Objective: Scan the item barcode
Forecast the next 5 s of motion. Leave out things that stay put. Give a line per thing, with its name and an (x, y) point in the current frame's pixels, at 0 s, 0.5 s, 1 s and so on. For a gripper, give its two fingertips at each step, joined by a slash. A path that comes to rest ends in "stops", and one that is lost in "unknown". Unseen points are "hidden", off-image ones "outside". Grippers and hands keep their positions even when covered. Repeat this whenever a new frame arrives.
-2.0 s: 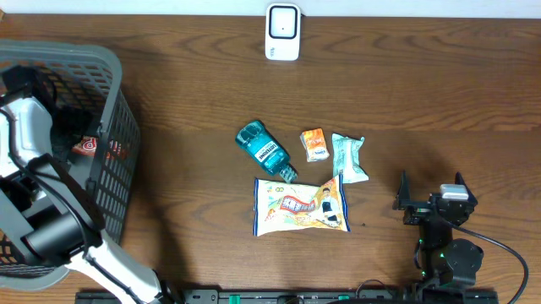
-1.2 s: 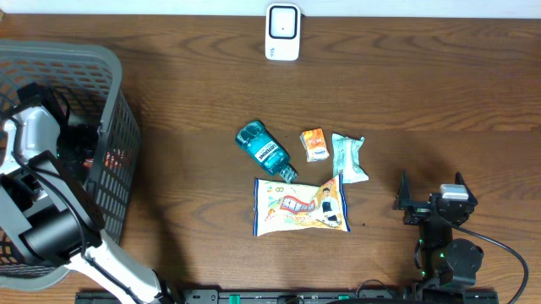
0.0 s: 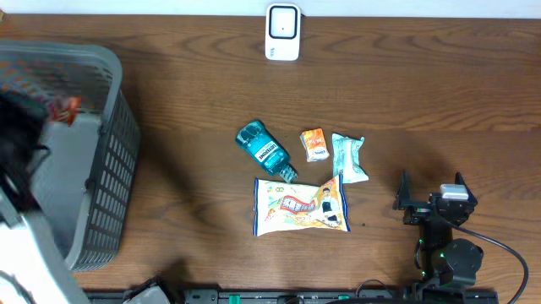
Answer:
red candy bar: (47, 105) (188, 123) (225, 165) (232, 176) stops
robot's left gripper: (24, 100)/(24, 99) (189, 122)/(191, 121) (222, 167)/(223, 166) (218, 182)/(252, 167) outside outside (67, 76)/(155, 90) outside/(75, 187) outside/(73, 231) outside/(65, 247) (15, 234)/(98, 238)

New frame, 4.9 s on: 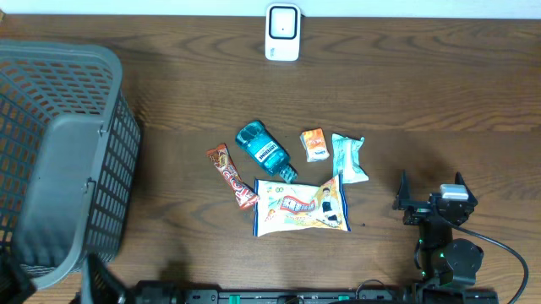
small orange packet: (314, 144) (314, 144) (314, 144) (314, 144) (314, 144) hidden hidden hidden (314, 144) (325, 161) (308, 141)
robot's left gripper: (2, 250)/(89, 255) (32, 213)/(103, 205) (101, 181)/(153, 177) (131, 177)/(176, 175) (142, 179)/(184, 175) (150, 182)/(190, 178) (150, 183)/(190, 179) (153, 189)/(192, 184) stops
robot's right gripper: (405, 171)/(454, 173) (382, 175)/(418, 170) (371, 183)/(397, 174) (371, 155)/(401, 160) (315, 149)/(350, 147) (308, 131)/(331, 126) (308, 144)/(327, 138) (306, 146)/(323, 140) (308, 146)/(315, 143) (321, 156)/(321, 156) (301, 163)/(301, 163)

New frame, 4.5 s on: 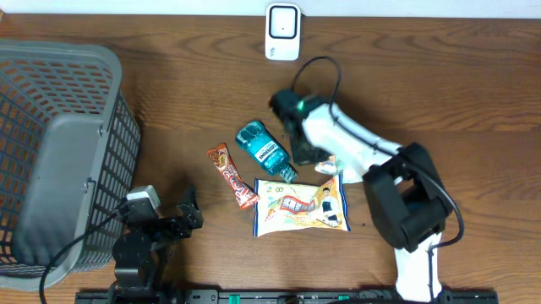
small orange packet: (325, 161) (308, 141) (291, 120) (287, 110) (295, 112) (295, 77) (288, 28) (285, 29) (293, 41) hidden hidden
robot's right gripper: (321, 156)/(321, 156) (301, 163)/(301, 163) (282, 124)/(282, 124) (293, 106)/(293, 106) (295, 106)/(295, 106) (288, 90)/(288, 90) (291, 26)/(291, 26) (285, 16)/(285, 16) (325, 35)/(325, 35) (507, 56)/(507, 56) outside

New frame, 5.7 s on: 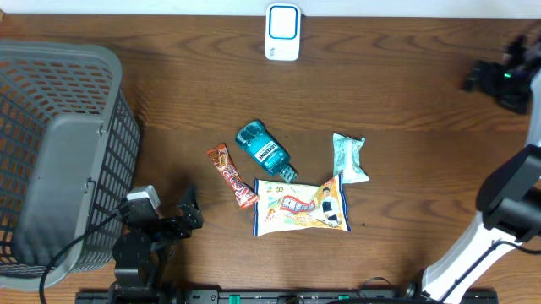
pale teal packet: (349, 158) (349, 158) (349, 158) (345, 163) (344, 160) (352, 142) (349, 125) (339, 109) (324, 88) (305, 60) (285, 31)
robot's right gripper: (453, 84)/(490, 100) (368, 124)/(390, 126) (335, 147)/(351, 140) (336, 155)/(349, 148) (343, 158)/(343, 158) (355, 120)/(355, 120) (359, 122)/(359, 122) (350, 122)/(350, 122) (303, 64)/(303, 64) (285, 0)/(285, 0) (274, 14)/(274, 14)

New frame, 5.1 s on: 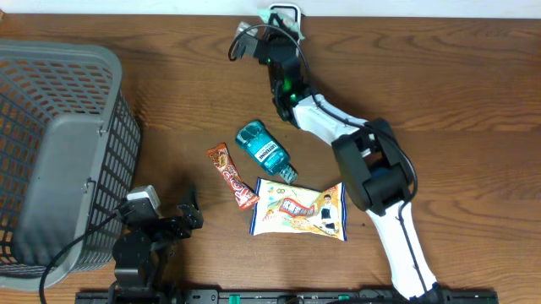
pale teal packet: (281, 25) (283, 26) (284, 32) (279, 33) hidden hidden hidden hidden (532, 147) hidden (532, 147)
robot's right gripper: (274, 19)/(274, 18) (275, 18)/(275, 18) (274, 32)/(274, 32) (266, 34)/(266, 34) (263, 44)/(263, 44) (288, 46)/(288, 46) (475, 59)/(475, 59) outside (479, 30)/(523, 44) (322, 75)/(354, 74) (280, 113)/(318, 99)

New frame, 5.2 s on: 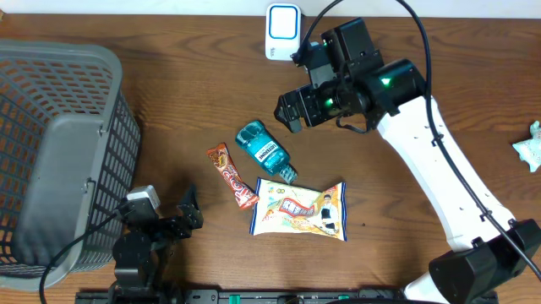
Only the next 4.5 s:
robot's right gripper: (278, 114)/(316, 100) (282, 120)/(319, 105) (286, 149)/(320, 136) (284, 146)/(318, 133) (282, 142)/(315, 127) (280, 140)/(314, 125) (271, 146)/(304, 129) (248, 158)/(275, 131) (243, 161)/(267, 132) (256, 151)/(270, 136)

